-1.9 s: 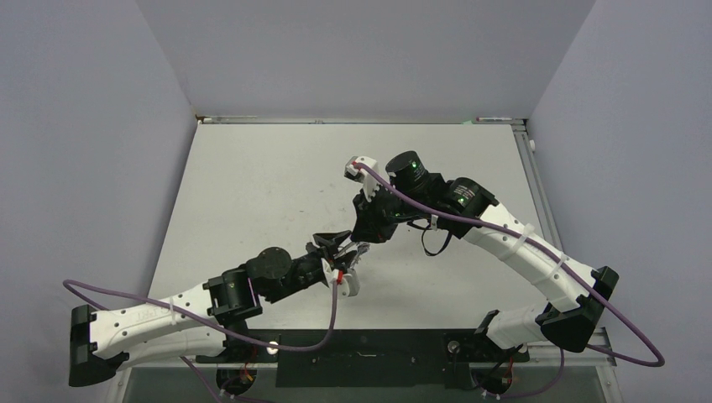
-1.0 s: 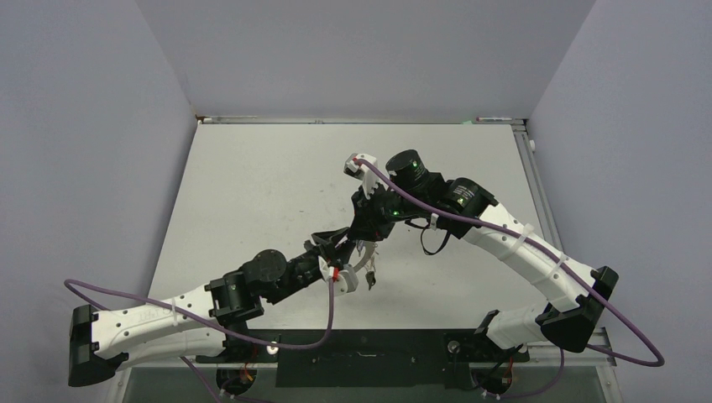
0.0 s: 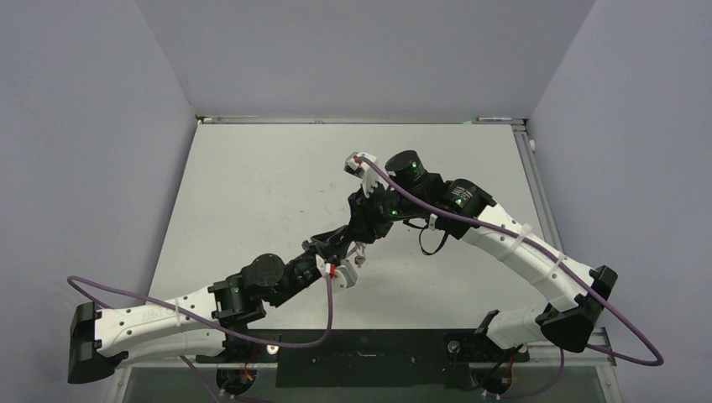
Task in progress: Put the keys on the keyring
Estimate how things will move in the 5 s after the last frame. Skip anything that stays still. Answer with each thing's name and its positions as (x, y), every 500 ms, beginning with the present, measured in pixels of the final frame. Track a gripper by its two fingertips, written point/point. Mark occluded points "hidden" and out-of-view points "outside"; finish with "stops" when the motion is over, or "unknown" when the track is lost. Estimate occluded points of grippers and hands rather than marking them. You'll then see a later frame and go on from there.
large metal keyring disc: (349, 249) (347, 246) (347, 251) (355, 243) (365, 221) (354, 219) (352, 220) (355, 227) (352, 221) (351, 225) (347, 228)
key with blue tag: hidden hidden (372, 247) (362, 242) hidden hidden (360, 222) (360, 222) hidden (360, 224) hidden
key with yellow tag: hidden hidden hidden hidden hidden (379, 227) hidden (374, 236) hidden (369, 237) (367, 243)
key with black tag: (359, 258) (355, 251) (362, 266) hidden hidden hidden hidden (373, 248) hidden (365, 243) (362, 252)
robot's left gripper: (348, 228)/(352, 235) (351, 225)/(356, 232) (353, 224)/(367, 249) (345, 226)/(362, 254) (361, 237)/(372, 261) (366, 229)/(385, 253) (356, 211)/(370, 226) (360, 214)/(367, 222) (354, 210)/(366, 222) (354, 210)/(364, 220) (355, 212)/(358, 215)
robot's right gripper: (344, 237)/(349, 230) (346, 233)/(349, 228) (348, 231)/(350, 228) (360, 213)/(362, 211) (370, 196)/(374, 194) (364, 198)/(367, 197) (354, 202)/(357, 201) (351, 205)/(354, 204) (350, 203)/(354, 202) (348, 205)/(351, 204) (345, 207)/(348, 205)

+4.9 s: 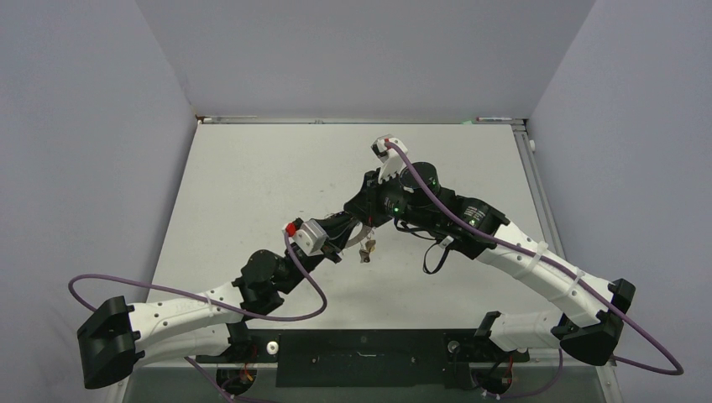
large metal keyring disc: (349, 228) (342, 225) (336, 224) (334, 223) (339, 226) (344, 229) (343, 237) stops
key with yellow tag: (369, 245) (362, 237) (358, 234) (358, 239) hidden hidden (352, 247) (354, 244) (356, 245) (352, 244) (350, 243)
key with black tag: (364, 255) (357, 242) (351, 236) (349, 244) (357, 246) hidden (348, 254) (353, 249) (356, 249) hidden hidden
robot's left gripper: (357, 213)/(359, 215) (350, 215)/(352, 217) (342, 217)/(345, 219) (335, 219)/(337, 221) (331, 223)/(346, 246) (323, 204)/(345, 232) (340, 204)/(356, 228) (339, 208)/(349, 222) (343, 211)/(351, 223) stops
robot's right gripper: (345, 207)/(348, 205) (346, 206)/(349, 204) (346, 208)/(349, 206) (343, 211)/(346, 210) (346, 205)/(349, 203) (347, 204)/(350, 202) (343, 213)/(346, 211) (342, 217)/(344, 215) stops

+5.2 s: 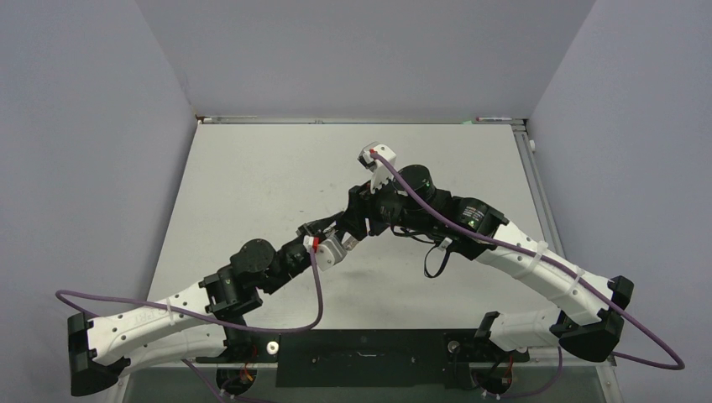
large metal keyring disc: (342, 240) (338, 242) (336, 243) (336, 240) (336, 238) (335, 237) (336, 232) (336, 234) (332, 247) (324, 244) (324, 237)
key with black tag: hidden (356, 249) (351, 249) (351, 241) (352, 247) (352, 243) (351, 237) (342, 244) (347, 255) (342, 244) hidden
robot's left gripper: (344, 213)/(350, 221) (343, 210)/(349, 217) (326, 207)/(351, 238) (330, 210)/(353, 240) (334, 211)/(344, 222) (332, 208)/(352, 230) (342, 214)/(350, 221) (338, 220)/(342, 224) (343, 236)/(344, 241) (334, 234)/(337, 239) (333, 231)/(335, 236)
robot's right gripper: (337, 222)/(352, 211) (340, 213)/(344, 210) (341, 211)/(344, 209) (339, 210)/(342, 208) (338, 211)/(341, 208) (338, 210)/(341, 208) (338, 210)/(341, 208) (336, 213)/(339, 211) (335, 240)/(336, 236) (339, 227)/(340, 224) (338, 225)/(339, 222)

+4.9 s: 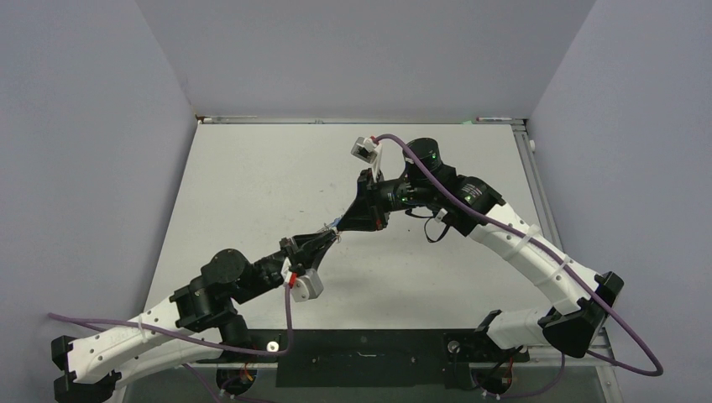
large metal keyring disc: (324, 237) (327, 233) (336, 251) (335, 260) (339, 269) (343, 272) (341, 274) (343, 266) (345, 261) stops
key with blue tag: (335, 224) (330, 226) (338, 233) (337, 238) (340, 248) (339, 247) hidden (334, 240) stops
key with yellow tag: hidden (339, 238) (348, 248) (343, 253) (342, 261) (345, 266) (347, 272) (343, 260) (342, 255) stops
key with black tag: hidden (338, 246) (353, 259) hidden hidden hidden hidden hidden hidden hidden hidden
robot's left gripper: (333, 232)/(335, 236) (332, 224)/(335, 228) (324, 216)/(340, 237) (323, 224)/(333, 243) (332, 239)/(336, 254) (341, 248)/(343, 253) (342, 252)/(343, 255) (339, 247)/(340, 250) (338, 241)/(339, 244) stops
robot's right gripper: (338, 226)/(339, 223) (329, 222)/(331, 219) (334, 220)/(337, 217) (338, 236)/(340, 233) (341, 247)/(342, 243) (341, 254)/(341, 250) (341, 261)/(341, 248) (356, 241)/(362, 223) (353, 255)/(358, 238) (341, 257)/(347, 238) (339, 252)/(343, 241)

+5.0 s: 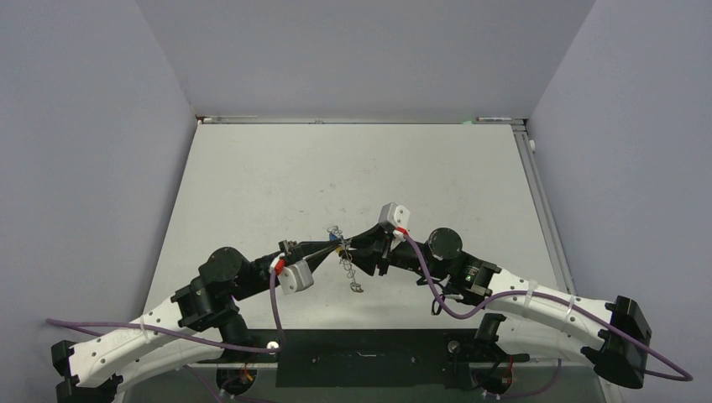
large metal keyring disc: (346, 259) (346, 263) (348, 264) (345, 262) (343, 256) (337, 256) stops
key with blue tag: (334, 237) (335, 238) (338, 235) (337, 232) (334, 225) (317, 244) (325, 239) (330, 235) (340, 240) stops
key with yellow tag: (343, 254) (341, 256) (339, 257) (333, 261) (328, 261) (321, 263) (314, 248) (308, 236) stops
robot's left gripper: (340, 239)/(342, 242) (342, 240)/(343, 243) (342, 242)/(343, 245) (339, 242)/(341, 248) (301, 212)/(329, 248) (251, 193)/(294, 209) (232, 193)/(277, 201) (237, 192)/(282, 202) (244, 191)/(288, 203) stops
robot's right gripper: (339, 252)/(343, 241) (337, 252)/(342, 240) (341, 247)/(343, 242) (346, 236)/(348, 233) (347, 224)/(349, 220) (327, 235)/(329, 231) (309, 231)/(311, 227) (360, 239)/(362, 237) (368, 246)/(377, 239) (379, 242)/(396, 230) (386, 218)/(411, 209)

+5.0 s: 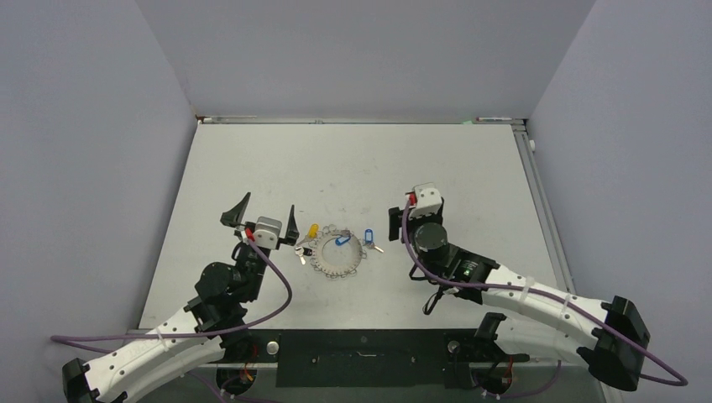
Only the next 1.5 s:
robot's left gripper: (249, 192)/(292, 204) (254, 192)/(295, 205) (264, 193)/(304, 210) (263, 183)/(305, 197)
robot's right gripper: (391, 212)/(417, 205) (417, 218)/(449, 218) (405, 232)/(436, 227) (378, 210)/(411, 203)

